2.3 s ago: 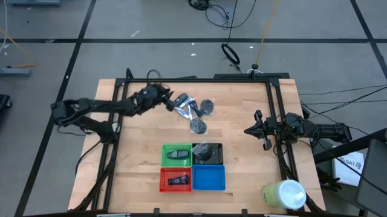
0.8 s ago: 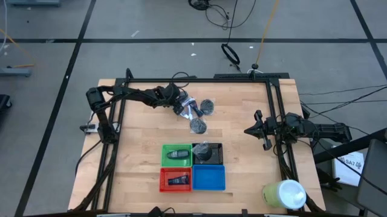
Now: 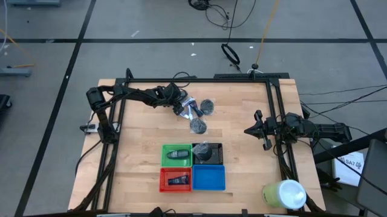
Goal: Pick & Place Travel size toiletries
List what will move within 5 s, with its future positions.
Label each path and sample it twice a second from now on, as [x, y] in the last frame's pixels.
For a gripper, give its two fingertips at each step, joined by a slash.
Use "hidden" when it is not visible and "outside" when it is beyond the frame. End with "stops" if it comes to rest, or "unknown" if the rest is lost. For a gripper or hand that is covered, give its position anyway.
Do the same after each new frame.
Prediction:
dark gray roll-on bottle: [180, 99] [181, 98] [180, 98] [181, 98] [183, 101] [186, 106] [188, 112] [186, 125] [182, 139] [178, 154] [178, 155]
robot's left gripper: [174, 99]/[179, 106] [174, 100]/[178, 104] [172, 104]/[175, 108] [174, 99]/[178, 104] [177, 100]/[180, 105] [180, 105]/[182, 111] [183, 111]/[185, 117] [178, 123]/[178, 130] [172, 138]/[171, 145] [171, 151]/[168, 158] [173, 154]/[172, 160]

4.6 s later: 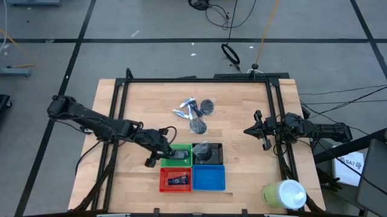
robot's left gripper: [172, 152]/[169, 158] [173, 154]/[172, 161] [174, 155]/[172, 162] [174, 153]/[172, 161] [173, 147]/[171, 155] [170, 166]/[165, 173] [176, 153]/[174, 160] [177, 145]/[175, 153] [179, 127]/[178, 134] [171, 96]/[175, 102] [176, 109]/[178, 115]

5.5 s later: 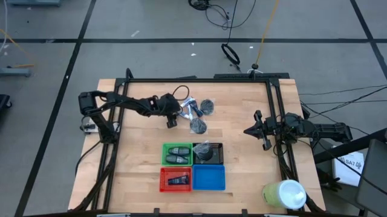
white toothpaste tube: [181, 113] [181, 114] [183, 116] [186, 122] [189, 128] [193, 128] [197, 126] [201, 123] stops
robot's left gripper: [177, 109]/[178, 115] [179, 114]/[179, 114] [180, 117]/[180, 117] [183, 132]/[183, 132] [189, 130]/[189, 130] [192, 129]/[192, 129] [195, 126]/[195, 126] [200, 121]/[200, 121] stops
robot's right gripper: [244, 132]/[244, 132] [244, 132]/[244, 132] [244, 132]/[244, 132] [244, 132]/[244, 132] [250, 127]/[250, 127] [246, 118]/[246, 118] [230, 122]/[231, 115] [205, 128]/[206, 117] [201, 126]/[202, 115] [201, 125]/[202, 117] [202, 120]/[202, 120]

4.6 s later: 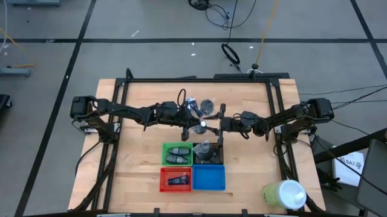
white toothpaste tube: [203, 124] [203, 122] [204, 135] [208, 163] [211, 176] [211, 178] [209, 179] stops
robot's left gripper: [202, 123]/[202, 123] [202, 123]/[202, 123] [194, 115]/[195, 125] [179, 97]/[184, 109] [174, 95]/[180, 104] [173, 95]/[179, 104] [176, 99]/[181, 107] [178, 100]/[184, 108] [179, 98]/[184, 106] stops
robot's right gripper: [201, 124]/[202, 117] [202, 120]/[202, 120] [203, 126]/[203, 126] [209, 166]/[209, 166] [210, 177]/[210, 177] [212, 182]/[211, 178] [211, 180]/[208, 175] [202, 155]/[201, 150] [205, 125]/[206, 121] [211, 121]/[212, 114] [210, 121]/[212, 113]

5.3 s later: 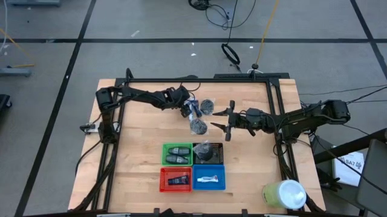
white toothpaste tube: [187, 102] [187, 103] [188, 107] [187, 113] [183, 123] [183, 129] [190, 130] [197, 130] [201, 130] stops
robot's left gripper: [182, 99]/[187, 105] [183, 102]/[185, 105] [182, 104]/[183, 104] [186, 115]/[186, 115] [179, 133]/[179, 134] [186, 134]/[186, 134] [198, 135]/[198, 135] [201, 136]/[201, 136] [202, 135]/[201, 135] [204, 130]/[202, 134] [196, 113]/[196, 127]
robot's right gripper: [210, 121]/[212, 113] [210, 121]/[212, 114] [211, 122]/[212, 115] [211, 122]/[212, 115] [210, 124]/[211, 116] [204, 127]/[205, 117] [199, 136]/[198, 123] [199, 135]/[198, 124] [199, 132]/[199, 128] stops

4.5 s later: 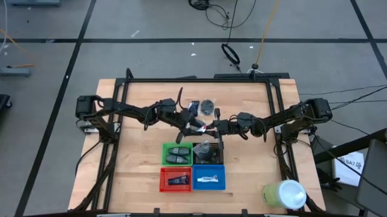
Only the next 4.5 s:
white toothpaste tube: [201, 130] [203, 131] [205, 156] [208, 175] [208, 178] [205, 181] stops
robot's left gripper: [204, 129]/[202, 134] [195, 113]/[194, 127] [179, 102]/[182, 115] [177, 99]/[180, 112] [177, 103]/[180, 115] [178, 106]/[181, 118] [177, 109]/[180, 120] [179, 107]/[186, 114] [181, 107]/[190, 113] [182, 105]/[192, 112]
robot's right gripper: [199, 130]/[199, 129] [199, 132]/[199, 131] [205, 156]/[204, 156] [209, 181]/[208, 180] [207, 181]/[207, 180] [207, 182]/[206, 178] [207, 180]/[204, 174] [205, 163]/[203, 157] [204, 160]/[203, 154] [204, 159]/[203, 153]

